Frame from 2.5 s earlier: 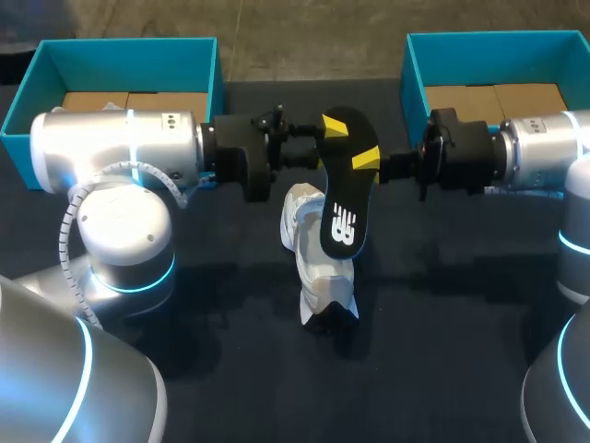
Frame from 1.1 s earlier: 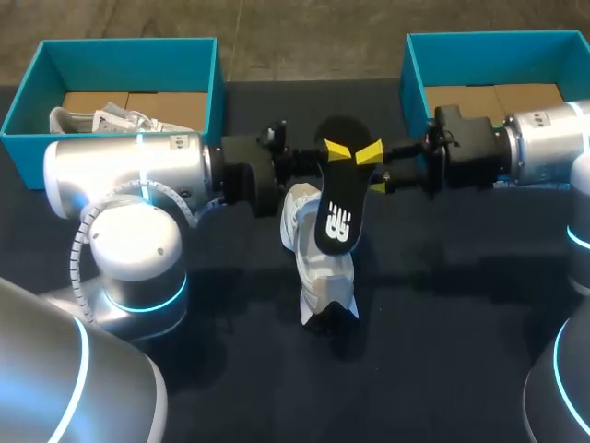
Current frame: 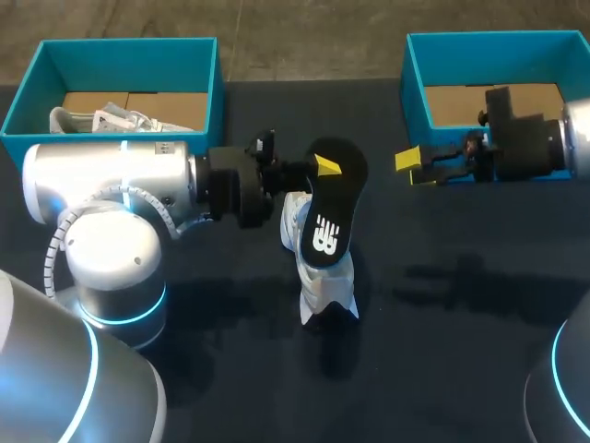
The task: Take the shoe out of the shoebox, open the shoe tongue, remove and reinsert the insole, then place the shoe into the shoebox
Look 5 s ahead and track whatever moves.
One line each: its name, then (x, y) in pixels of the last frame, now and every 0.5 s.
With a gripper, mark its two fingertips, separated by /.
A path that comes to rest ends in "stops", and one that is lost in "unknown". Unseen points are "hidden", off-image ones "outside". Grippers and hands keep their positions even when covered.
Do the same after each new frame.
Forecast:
black insole with white logo: (333, 200) (325, 206) (317, 211) (313, 222) (310, 235) (308, 245) (307, 252) (308, 259) (311, 265) stops
robot's left gripper: (339, 172)/(338, 175) (337, 181)/(336, 185) (326, 189)/(326, 192) (325, 204)/(325, 208) (320, 223)/(320, 227) (318, 232)/(318, 236) (314, 239)/(315, 242) (316, 247)/(317, 251) (323, 254)/(323, 257) (324, 263)/(324, 266) (321, 259)/(321, 263)
robot's right gripper: (396, 165)/(410, 178) (395, 186)/(411, 175) (394, 206)/(406, 173) (393, 207)/(407, 173) (394, 215)/(402, 171) (401, 238)/(399, 188) (405, 244)/(396, 192) (400, 258)/(387, 209) (401, 270)/(391, 220) stops

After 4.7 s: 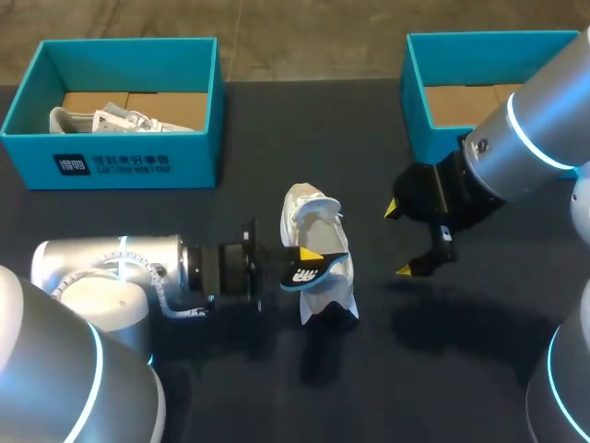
black insole with white logo: (310, 268) (312, 265) (317, 264) (320, 265) (322, 267) (324, 265) (325, 264) (322, 260) (325, 261) (324, 254) (330, 246)
robot's left gripper: (321, 261)/(322, 264) (321, 260)/(321, 263) (323, 258)/(323, 262) (324, 255)/(324, 258) (323, 258)/(323, 261) (327, 248)/(326, 259) (324, 258)/(323, 262) (321, 257)/(320, 261) (326, 242)/(323, 262) (320, 262)/(319, 264) (326, 260)/(325, 262)

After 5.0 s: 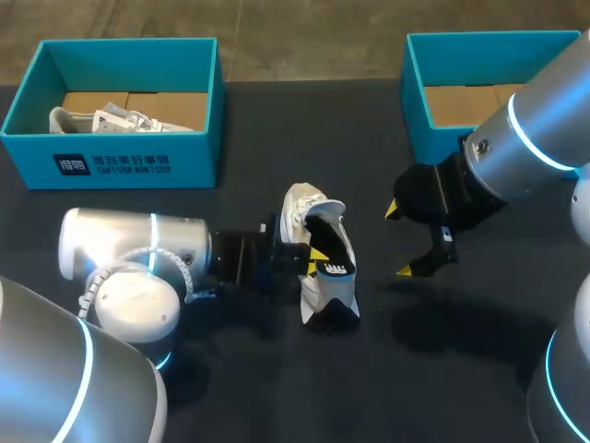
black insole with white logo: (330, 246) (328, 247) (325, 244) (324, 242) stops
robot's left gripper: (326, 260)/(325, 262) (329, 246)/(327, 263) (326, 260)/(326, 263) (324, 253)/(323, 257) (325, 249)/(322, 264) (323, 257)/(323, 259) (325, 246)/(321, 259) (323, 261)/(322, 264) (322, 257)/(321, 259) (324, 234)/(317, 263) (317, 233)/(310, 259)

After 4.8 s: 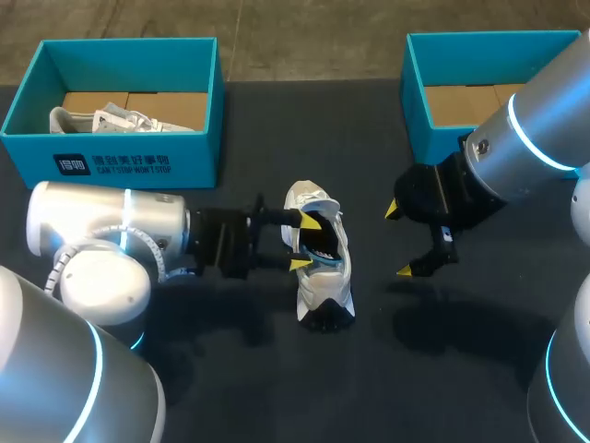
robot's left gripper: (318, 229)/(311, 257) (317, 237)/(313, 255) (306, 248)/(306, 248) (298, 244)/(298, 244) (289, 243)/(288, 244) (291, 242)/(291, 242) (296, 246)/(295, 246) (300, 246)/(299, 246) (301, 244)/(300, 244) (321, 248)/(320, 248) (317, 265)/(316, 265)
robot's right gripper: (402, 271)/(392, 221) (402, 271)/(392, 221) (402, 271)/(392, 221) (402, 271)/(392, 221) (408, 265)/(396, 215) (442, 231)/(429, 185) (473, 196)/(459, 148) (478, 186)/(467, 134) (481, 188)/(470, 136) stops

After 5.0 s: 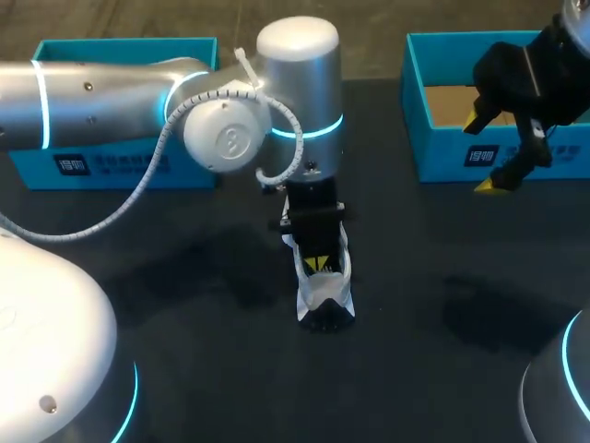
black insole with white logo: (320, 246) (320, 246) (321, 251) hidden hidden (321, 258) stops
robot's left gripper: (317, 265)/(316, 265) (326, 264)/(325, 265) (328, 285)/(327, 285) (329, 272)/(328, 272) (324, 277)/(323, 277) (320, 247)/(319, 247) (328, 244)/(301, 248) (338, 239)/(290, 247) (335, 220)/(287, 229) (321, 207)/(296, 211) (321, 233)/(303, 235)

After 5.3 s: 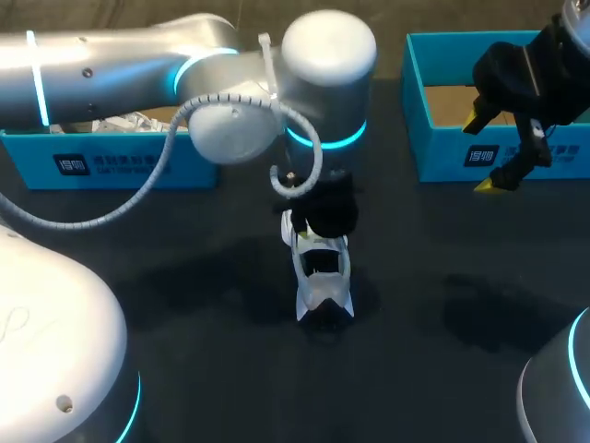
white sneaker with black heel: (319, 255) (319, 255) (319, 255) (319, 255) (319, 255) (319, 255) (318, 251) (313, 240) (302, 212) (292, 164) (285, 137)
robot's left gripper: (327, 229)/(307, 234) (321, 208)/(281, 232) (321, 210)/(289, 240) (316, 228)/(305, 272) (326, 260)/(328, 309) (322, 276)/(326, 323) (325, 292)/(329, 324) (322, 305)/(323, 313) (309, 278)/(310, 286) (298, 226)/(298, 233) (282, 194)/(282, 202)

